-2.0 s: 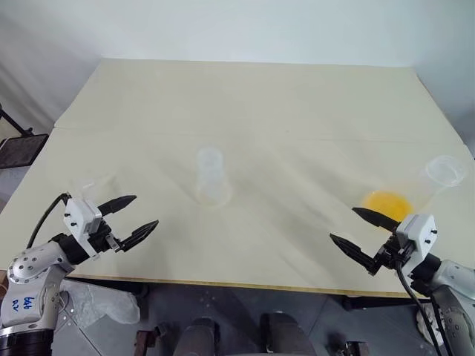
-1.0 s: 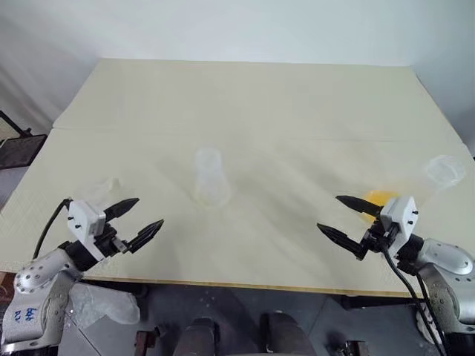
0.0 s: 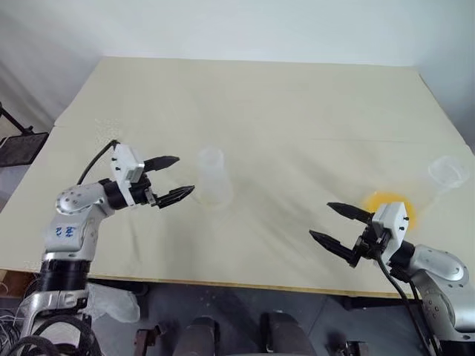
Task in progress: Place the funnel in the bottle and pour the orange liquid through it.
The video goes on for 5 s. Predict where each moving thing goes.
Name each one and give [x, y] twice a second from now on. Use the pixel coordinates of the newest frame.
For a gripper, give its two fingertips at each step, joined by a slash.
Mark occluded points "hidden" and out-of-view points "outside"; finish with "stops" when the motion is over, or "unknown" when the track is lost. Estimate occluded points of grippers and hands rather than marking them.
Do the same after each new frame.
translucent plastic conical bottle: [212, 180] [212, 180] [217, 174] [236, 174] [267, 190] [292, 203] stops
left gripper: [180, 159]/[195, 186] [205, 148]/[221, 177] [213, 153]/[227, 171] [233, 153]/[247, 173] [272, 167]/[281, 193] [304, 176]/[309, 213] [284, 171]/[293, 202] [228, 153]/[242, 182] [84, 185]/[118, 198] [28, 202]/[68, 199] [62, 190]/[95, 187]
right gripper: [309, 231]/[327, 203] [310, 232]/[330, 206] [312, 232]/[332, 206] [319, 235]/[339, 208] [331, 239]/[353, 213] [340, 239]/[364, 214] [339, 233]/[363, 207] [332, 234]/[353, 205] [320, 228]/[333, 198] [314, 227]/[325, 197] [319, 230]/[330, 198]

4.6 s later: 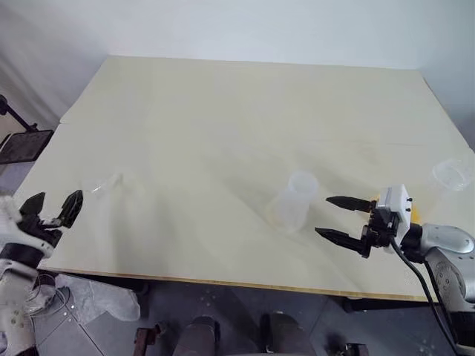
clear funnel: [102, 188] [102, 188] [102, 188] [107, 187] [109, 185] [160, 146] [226, 131] [283, 144] [300, 156] [304, 166] [307, 173]
left gripper: [45, 192]/[81, 190] [66, 190]/[99, 186] [88, 188]/[117, 182] [95, 184]/[111, 179] [98, 182]/[102, 181] [151, 143]/[153, 145] [217, 131]/[219, 134] [273, 147]/[275, 150] [287, 158]/[287, 162] [297, 150]/[289, 173] [304, 128]/[290, 173]
right gripper: [315, 228]/[325, 199] [321, 230]/[332, 198] [327, 231]/[338, 197] [325, 230]/[337, 194] [325, 226]/[338, 192] [321, 226]/[334, 193] [319, 230]/[336, 199] [318, 236]/[338, 206] [319, 236]/[340, 206] [319, 235]/[341, 206] [321, 233]/[344, 204]

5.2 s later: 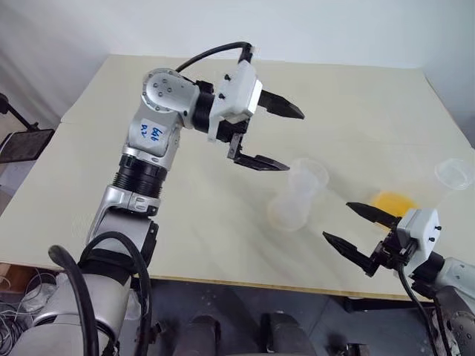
large clear conical flask: [416, 197] [416, 197] [414, 196] [411, 195] [409, 194] [406, 195] [376, 170] [373, 151] [373, 149] [373, 137] [378, 128]
left gripper: [304, 118]/[290, 169] [236, 148]/[243, 182] [233, 157]/[240, 192] [229, 167]/[236, 202] [225, 175]/[232, 210] [224, 176]/[232, 210] [229, 169]/[236, 202] [237, 165]/[240, 198] [239, 168]/[241, 202] stops
right gripper: [323, 232]/[346, 203] [365, 234]/[394, 208] [378, 211]/[412, 193] [391, 189]/[431, 178] [400, 169]/[443, 164] [401, 167]/[434, 166] [357, 149]/[387, 137] [343, 139]/[376, 112] [336, 148]/[350, 118] [332, 147]/[336, 113] [332, 146]/[334, 112]

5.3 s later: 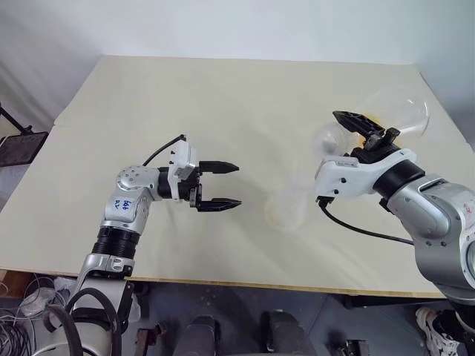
large clear conical flask: [381, 122] [379, 127] [379, 124] [380, 118] [378, 116] [380, 112] [381, 108] [382, 105] [383, 103] [383, 101] [380, 107]
right gripper: [332, 145]/[332, 112] [327, 153]/[328, 123] [326, 154]/[325, 123] [325, 151]/[324, 121] [324, 152]/[322, 121] [324, 150]/[322, 119] [324, 150]/[320, 119] [324, 149]/[320, 118] stops

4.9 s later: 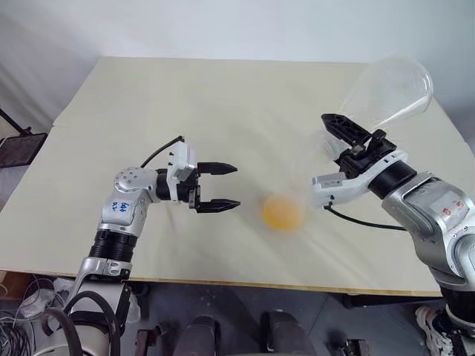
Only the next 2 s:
large clear conical flask: [383, 101] [370, 131] [393, 147] [399, 174] [399, 182]
right gripper: [327, 146]/[321, 116] [321, 151]/[326, 119] [379, 118]/[410, 111] [389, 141]/[423, 138] [400, 142]/[447, 140]

